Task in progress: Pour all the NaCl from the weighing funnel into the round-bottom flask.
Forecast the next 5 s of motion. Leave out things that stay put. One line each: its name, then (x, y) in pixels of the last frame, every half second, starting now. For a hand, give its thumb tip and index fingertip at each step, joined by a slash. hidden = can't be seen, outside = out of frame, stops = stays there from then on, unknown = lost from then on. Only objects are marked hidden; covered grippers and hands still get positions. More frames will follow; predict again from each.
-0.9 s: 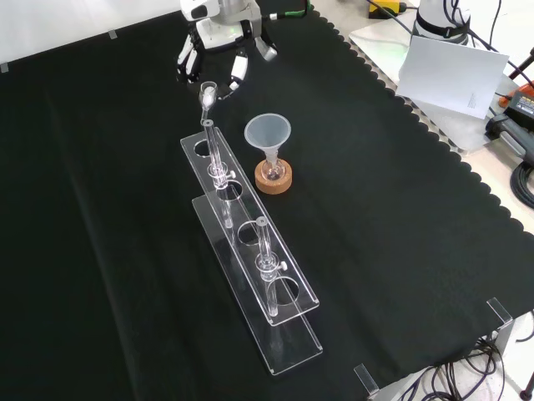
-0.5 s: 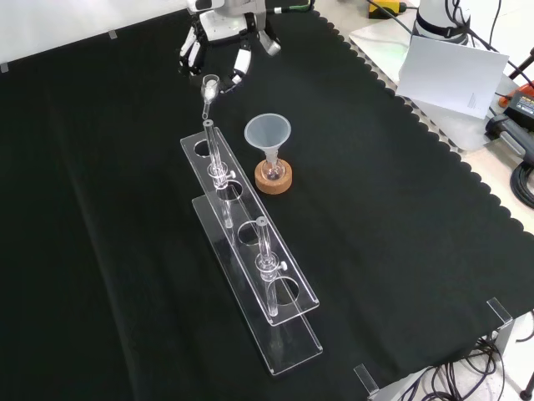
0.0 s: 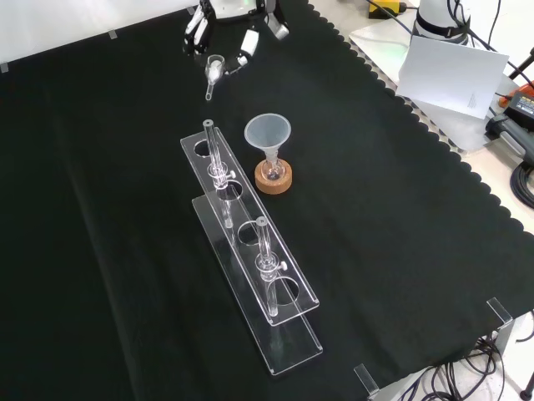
glass weighing funnel: (214, 72) (227, 61) (245, 67) (263, 72) (263, 80) (262, 86) (263, 88) (262, 88) stops
white NaCl powder: (214, 69) (228, 58) (245, 64) (263, 70) (263, 79) (262, 87) (265, 101) (268, 135) (274, 174) stops
five-fingered robot hand: (224, 73)/(204, 68) (238, 63)/(217, 57) (255, 68)/(234, 63) (273, 73)/(252, 70) (274, 79)/(253, 76) (273, 84)/(251, 80) (274, 85)/(252, 82) (273, 84)/(251, 82) stops

